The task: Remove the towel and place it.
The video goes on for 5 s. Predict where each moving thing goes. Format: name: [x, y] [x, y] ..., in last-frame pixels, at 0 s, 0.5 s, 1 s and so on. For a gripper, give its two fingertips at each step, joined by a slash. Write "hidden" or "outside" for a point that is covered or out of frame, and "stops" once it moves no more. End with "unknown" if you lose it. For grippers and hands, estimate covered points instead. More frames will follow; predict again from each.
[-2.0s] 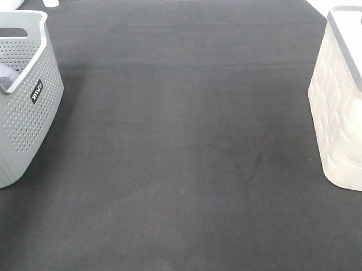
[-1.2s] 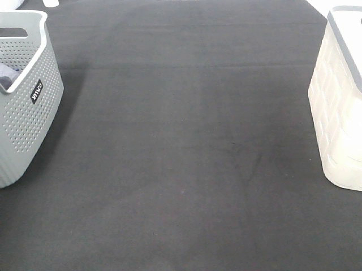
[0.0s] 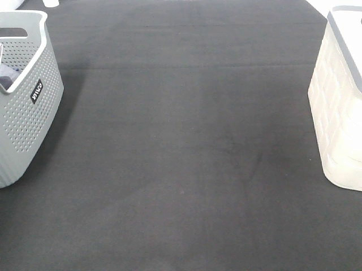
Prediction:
lavender-grey towel: [5, 78] [5, 78] [5, 78] [4, 79] [2, 82] hidden hidden [118, 37] [140, 41] [194, 48] [208, 48]
right gripper: outside outside outside outside outside outside outside [355, 159]/[361, 150] [301, 98]/[329, 76] [268, 73]/[287, 64] [231, 63]/[254, 51]

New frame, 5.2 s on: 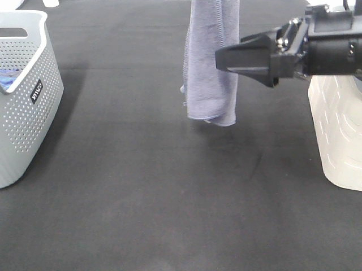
lavender-grey towel: [212, 48] [209, 50] [214, 50] [208, 50] [210, 53] [199, 78] [214, 64] [209, 40] [192, 27] [189, 33] [186, 38]
right gripper: [216, 59]/[240, 46] [204, 82]/[228, 68] [206, 96]/[228, 80] [190, 110]/[212, 97] [197, 108]/[207, 104] [242, 121]/[245, 116] [288, 50]/[290, 45] [277, 10]/[278, 7] outside outside outside

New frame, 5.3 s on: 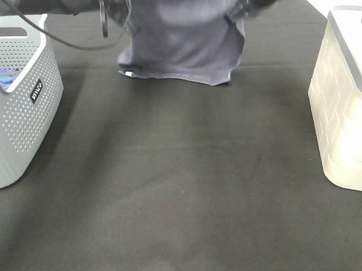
lavender-grey towel: [184, 41] [184, 70] [184, 98] [181, 113] [180, 127] [179, 139] [178, 144] stops
left gripper: [132, 34]/[135, 31] [123, 77]/[122, 74] [114, 115]/[111, 113] [107, 133]/[104, 130] [104, 152]/[101, 149] [102, 167]/[99, 164] [101, 167]/[98, 164] [101, 170]/[98, 167] [99, 182]/[97, 179] stops
right gripper: [229, 20]/[227, 17] [242, 63]/[243, 60] [254, 106]/[257, 103] [259, 145]/[263, 142] [262, 167]/[266, 165] [264, 185]/[270, 183] [260, 186]/[276, 181] [256, 183]/[282, 178] [268, 169]/[293, 164] [279, 140]/[306, 136] [282, 132]/[311, 129]

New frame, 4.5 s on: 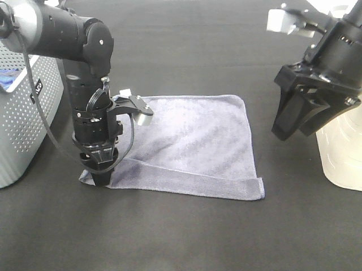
left gripper: [103, 186]/[101, 183] [100, 184]/[98, 181] [90, 206]/[87, 203] [93, 213]/[90, 210] [92, 192]/[83, 181] [46, 126]/[22, 114] [23, 101]/[3, 93] [19, 98]/[1, 90] stops
right gripper: [279, 138]/[307, 134] [283, 132]/[311, 129] [282, 132]/[311, 128] [282, 132]/[311, 128] [284, 134]/[309, 129] [251, 131]/[275, 122] [238, 162]/[262, 152] [245, 184]/[268, 173] [255, 202]/[278, 190] [246, 191]/[270, 182] [227, 189]/[249, 178]

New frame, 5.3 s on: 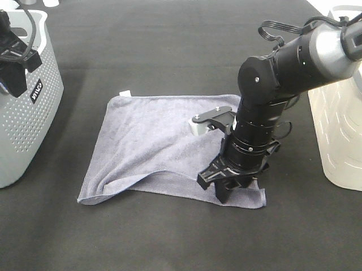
lavender-grey towel: [175, 149] [175, 150] [175, 150] [175, 150] [175, 150] [175, 150] [175, 150] [174, 153] [172, 158] [172, 160] [172, 161]
left gripper: [20, 96]/[1, 89] [21, 94]/[1, 87] [21, 93]/[1, 86] [21, 93]/[1, 86] [21, 93]/[1, 86] [21, 93]/[1, 85] [23, 91]/[1, 84] stops
right gripper: [222, 202]/[243, 187] [247, 226]/[265, 211] [251, 229]/[268, 214] [260, 208]/[274, 195] [252, 192]/[267, 180] [203, 171]/[217, 166] [177, 171]/[189, 169] [168, 183]/[180, 179] [174, 205]/[186, 198] [186, 228]/[195, 221] [195, 241]/[200, 236]

